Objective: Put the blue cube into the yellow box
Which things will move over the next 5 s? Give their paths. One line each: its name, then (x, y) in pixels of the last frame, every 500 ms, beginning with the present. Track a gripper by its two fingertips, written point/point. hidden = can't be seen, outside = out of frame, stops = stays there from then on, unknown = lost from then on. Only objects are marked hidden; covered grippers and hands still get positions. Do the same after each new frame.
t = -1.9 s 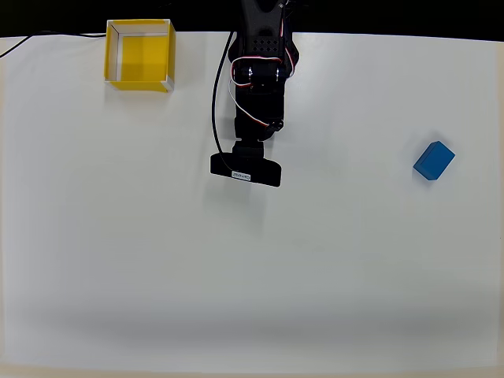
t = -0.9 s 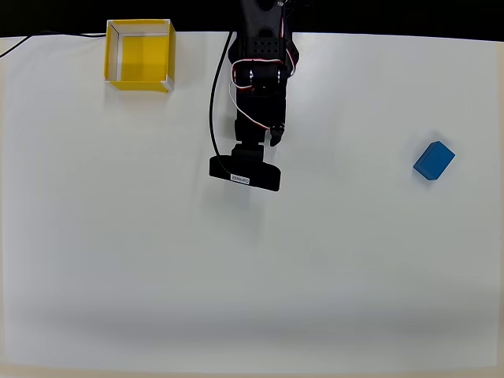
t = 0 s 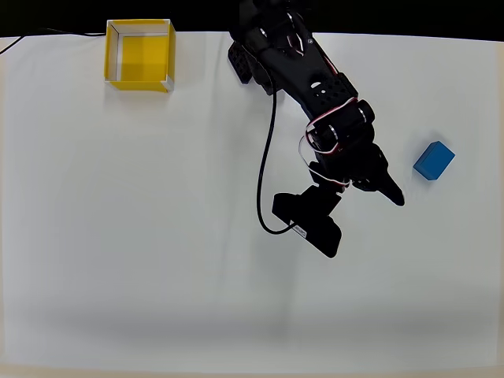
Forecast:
blue cube: (434, 161) (434, 161) (434, 161) (434, 161) (434, 161) (430, 169) (421, 190) (346, 272) (198, 274) (101, 163) (96, 82)
gripper: (347, 187)/(394, 205) (397, 172)/(450, 197) (419, 156)/(468, 178) (424, 151)/(467, 169) (425, 156)/(453, 167) (422, 158)/(441, 163) (414, 186)/(434, 188) (333, 267)/(356, 272) (194, 268)/(214, 280) (100, 160)/(111, 179) (90, 68)/(93, 89)

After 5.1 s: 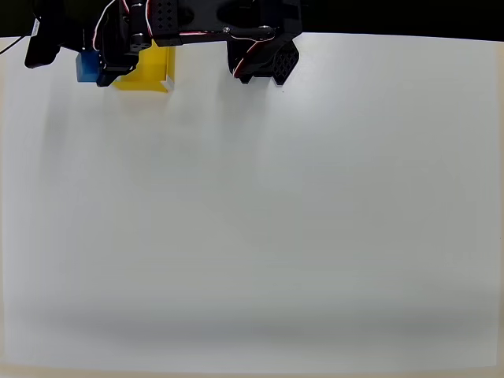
blue cube: (95, 66) (116, 52) (132, 54) (135, 58) (135, 60) (135, 62) hidden (135, 63) stops
gripper: (96, 58)/(97, 79) (117, 44)/(116, 64) (136, 49)/(134, 68) (138, 50)/(136, 69) (137, 46)/(135, 77) (155, 36)/(158, 76) (175, 80)/(200, 117) (246, 126)/(246, 126) (261, 135)/(261, 135) (254, 141)/(254, 141) (251, 140)/(251, 140)

